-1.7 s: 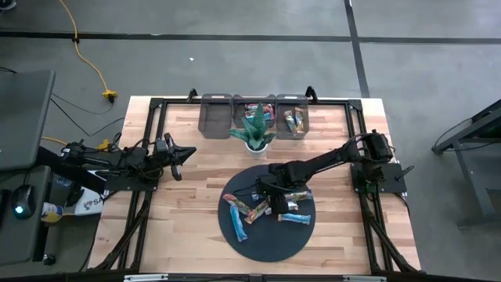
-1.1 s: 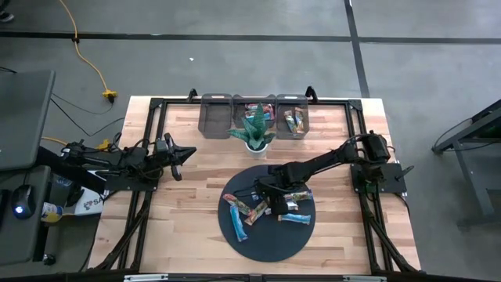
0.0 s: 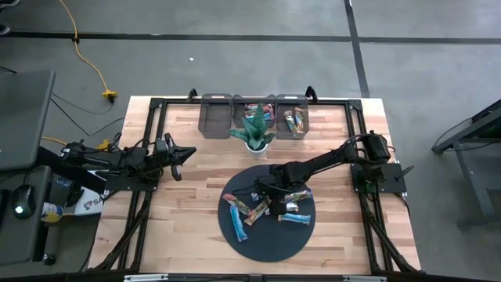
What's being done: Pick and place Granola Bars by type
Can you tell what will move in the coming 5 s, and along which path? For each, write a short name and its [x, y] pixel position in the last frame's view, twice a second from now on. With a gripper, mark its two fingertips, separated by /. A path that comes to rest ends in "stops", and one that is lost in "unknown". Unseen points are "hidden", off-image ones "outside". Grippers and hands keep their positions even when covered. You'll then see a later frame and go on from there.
blue and white granola bar: [262, 195] [245, 186] [227, 177] [213, 138] [202, 89] [205, 66] [217, 58] [228, 64] [221, 80] [220, 93] [219, 106]
right gripper: [265, 192]/[266, 198] [248, 183]/[249, 189] [231, 174]/[232, 180] [217, 138]/[216, 143] [204, 91]/[201, 96] [206, 70]/[202, 73] [218, 64]/[214, 66] [230, 68]/[225, 71] [223, 82]/[218, 85] [221, 88]/[216, 93] [220, 93]/[213, 100]

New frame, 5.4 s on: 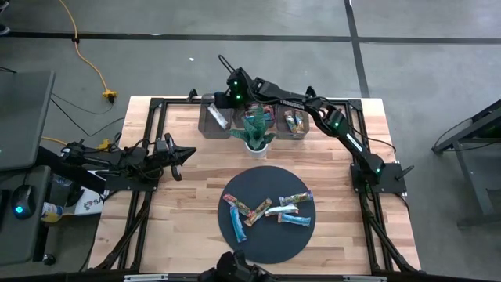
right gripper: [218, 98]/[211, 107] [213, 80]/[207, 87] [207, 60]/[205, 66] [217, 85]/[214, 89] [236, 184]/[245, 186] [252, 215]/[257, 222] [264, 222]/[266, 233] [290, 213]/[291, 225] [299, 197]/[300, 208] [292, 193]/[294, 203] [295, 190]/[299, 202]

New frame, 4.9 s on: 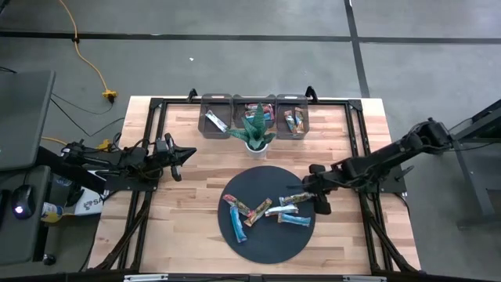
dark purple granola bar: [296, 198] [296, 198] [296, 198] [293, 199] [292, 199] [286, 196] [278, 191] [273, 161] [269, 112] [266, 64] [233, 62]
right gripper: [294, 190]/[298, 201] [297, 191]/[301, 204] [296, 193]/[299, 204] [294, 195]/[296, 204] [293, 196]/[295, 203] [288, 193]/[289, 199] [280, 188]/[280, 195] [275, 159]/[274, 165] [272, 115]/[269, 119] [268, 70]/[265, 74] [236, 67]/[232, 71]

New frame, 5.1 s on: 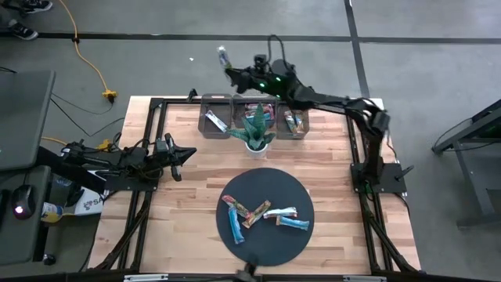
dark purple granola bar: [225, 62] [209, 51] [217, 73] [215, 90] [213, 103] [214, 108] [215, 113] stops
right gripper: [229, 67]/[225, 71] [213, 57]/[210, 61] [222, 77]/[219, 81] [221, 91]/[218, 95] [217, 98]/[215, 105] [214, 94]/[212, 105] [211, 90]/[210, 106] [206, 77]/[204, 92] [204, 75]/[201, 90] [209, 124]/[209, 151] [213, 172]/[217, 201]

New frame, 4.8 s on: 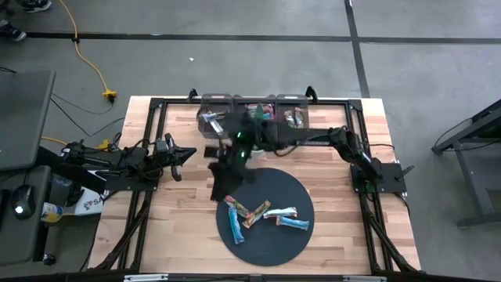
light blue granola bar: [236, 226] [236, 226] [236, 226] [236, 226] [236, 226] [236, 226] [236, 226] [233, 221] [233, 224] [222, 228] [208, 231]
right gripper: [210, 166]/[214, 197] [218, 182]/[223, 207] [227, 198]/[232, 216] [235, 214]/[242, 226] [233, 214]/[241, 224] [230, 217]/[241, 222] [229, 219]/[240, 220] [229, 219]/[237, 217] [229, 221]/[236, 219] [218, 224]/[223, 222] [203, 224]/[208, 223]

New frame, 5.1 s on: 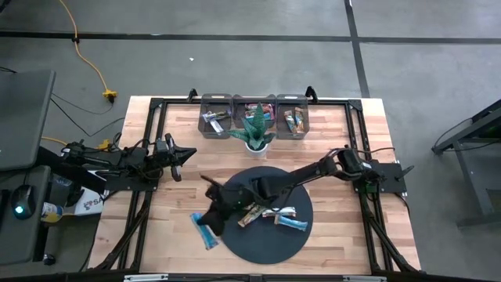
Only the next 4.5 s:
light blue granola bar: [204, 231] [182, 188] [186, 118] [207, 78] [216, 76] [217, 85] [218, 94] [220, 103] [223, 112] [226, 117]
right gripper: [197, 223]/[203, 222] [176, 180]/[181, 181] [182, 108]/[187, 110] [204, 70]/[208, 72] [214, 69]/[218, 71] [214, 80]/[219, 81] [214, 89]/[220, 91] [214, 96]/[222, 99] [213, 103]/[223, 108] [210, 81]/[211, 89]

